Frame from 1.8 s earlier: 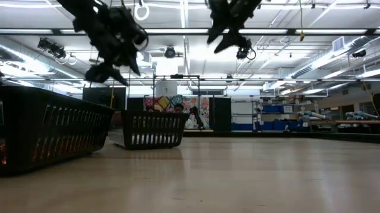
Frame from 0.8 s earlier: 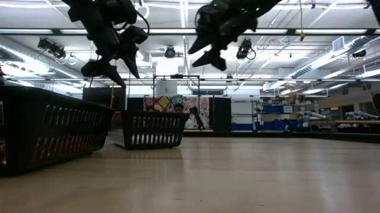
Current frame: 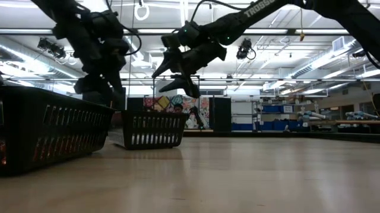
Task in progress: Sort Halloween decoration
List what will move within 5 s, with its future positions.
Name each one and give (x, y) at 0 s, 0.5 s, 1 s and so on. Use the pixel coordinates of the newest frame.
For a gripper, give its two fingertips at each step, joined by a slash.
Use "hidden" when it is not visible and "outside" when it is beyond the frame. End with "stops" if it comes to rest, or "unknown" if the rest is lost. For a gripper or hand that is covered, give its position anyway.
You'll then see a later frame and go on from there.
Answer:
robot's left gripper: (115, 100)/(122, 93) (116, 100)/(124, 92) (122, 95)/(131, 87) (131, 122)/(146, 112) (121, 135)/(139, 128) (119, 139)/(137, 134) (128, 137)/(144, 131) (129, 135)/(142, 134) (143, 126)/(155, 124) (144, 135)/(158, 135) (141, 137)/(152, 137)
robot's right gripper: (153, 74)/(160, 88) (153, 75)/(161, 86) (156, 58)/(164, 71) (176, 51)/(182, 60) (179, 50)/(183, 59) (177, 46)/(180, 56) (176, 46)/(180, 56) (173, 42)/(177, 53) (174, 41)/(177, 52) (175, 44)/(179, 55) (176, 45)/(179, 56)

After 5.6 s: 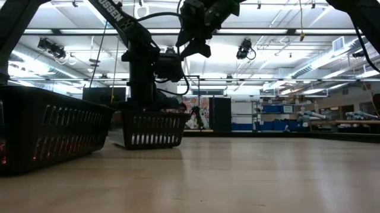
robot's left gripper: (140, 139)/(146, 139) (143, 133)/(145, 133) (150, 103)/(150, 103) (139, 120)/(145, 119) (131, 133)/(142, 131) (129, 141)/(140, 140) (131, 140)/(135, 140) (132, 135)/(132, 135) (133, 80)/(133, 80) (143, 85)/(144, 79) (149, 114)/(159, 108)
robot's right gripper: (176, 42)/(179, 53) (179, 36)/(183, 47) (198, 22)/(202, 32) (198, 25)/(201, 34) (193, 25)/(197, 34) (192, 24)/(195, 33) (192, 24)/(195, 33) (192, 24)/(195, 33) (198, 28)/(201, 37) (201, 26)/(204, 35) (202, 24)/(206, 33)

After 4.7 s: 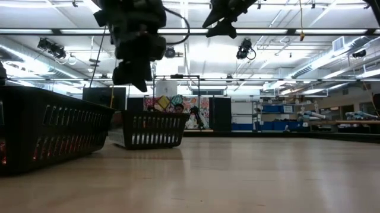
robot's left gripper: (144, 91)/(148, 81) (153, 123)/(164, 117) (153, 133)/(164, 131) (150, 136)/(163, 134) (146, 141)/(159, 140) (149, 142)/(154, 142) (156, 138)/(156, 138) (158, 112)/(158, 112) (164, 125)/(170, 123) (156, 133)/(164, 133) (156, 142)/(161, 143)
robot's right gripper: (203, 26)/(206, 35) (201, 22)/(204, 32) (200, 22)/(204, 31) (200, 21)/(203, 31) (200, 21)/(203, 30) (199, 20)/(203, 30) (200, 20)/(203, 30) (210, 21)/(213, 30) (207, 19)/(210, 28) (204, 15)/(207, 25) (202, 13)/(206, 23)

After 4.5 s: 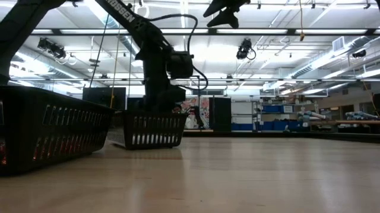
small black Halloween decoration: hidden hidden hidden hidden (143, 105) (127, 88) (107, 76) (102, 63) (99, 47) (101, 40) (120, 2)
robot's left gripper: (156, 133)/(164, 133) (156, 142)/(161, 143) (156, 143)/(157, 144) (150, 136)/(150, 136) (155, 99)/(155, 99) (133, 93)/(133, 93) (120, 72)/(120, 72) (118, 62)/(118, 62) (114, 44)/(114, 44) (116, 35)/(116, 35) outside
robot's right gripper: (204, 15)/(207, 25) (202, 13)/(206, 23) (203, 14)/(206, 24) (203, 14)/(206, 24) (203, 15)/(207, 24) (200, 24)/(204, 34) (168, 62)/(172, 72) (139, 88)/(144, 97) (138, 103)/(146, 110) (132, 112)/(140, 118) (136, 110)/(144, 118)

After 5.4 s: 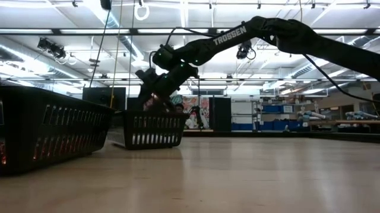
robot's right gripper: (132, 106)/(141, 114) (134, 108)/(143, 114) (134, 108)/(143, 114) (133, 107)/(142, 113) (134, 107)/(142, 113) (134, 106)/(142, 113) (126, 87)/(134, 98) (134, 77)/(141, 83) (140, 104)/(147, 109) (124, 95)/(131, 102) (132, 104)/(141, 109)

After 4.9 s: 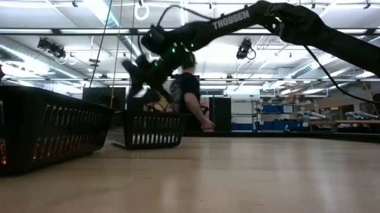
small black Halloween decoration: hidden hidden hidden hidden hidden hidden (122, 40) (138, 95) (143, 100) (140, 56) (144, 18)
robot's left gripper: outside outside outside outside outside outside (131, 42)/(131, 42) (146, 98)/(151, 95) (152, 111)/(164, 106) (151, 56)/(160, 54) outside
robot's right gripper: (126, 98)/(134, 103) (138, 121)/(146, 125) (139, 121)/(146, 125) (142, 123)/(148, 125) (144, 126)/(148, 128) (136, 115)/(139, 117) (161, 55)/(163, 58) (198, 23)/(200, 26) (212, 26)/(214, 28) (210, 21)/(211, 24) (202, 40)/(204, 43)

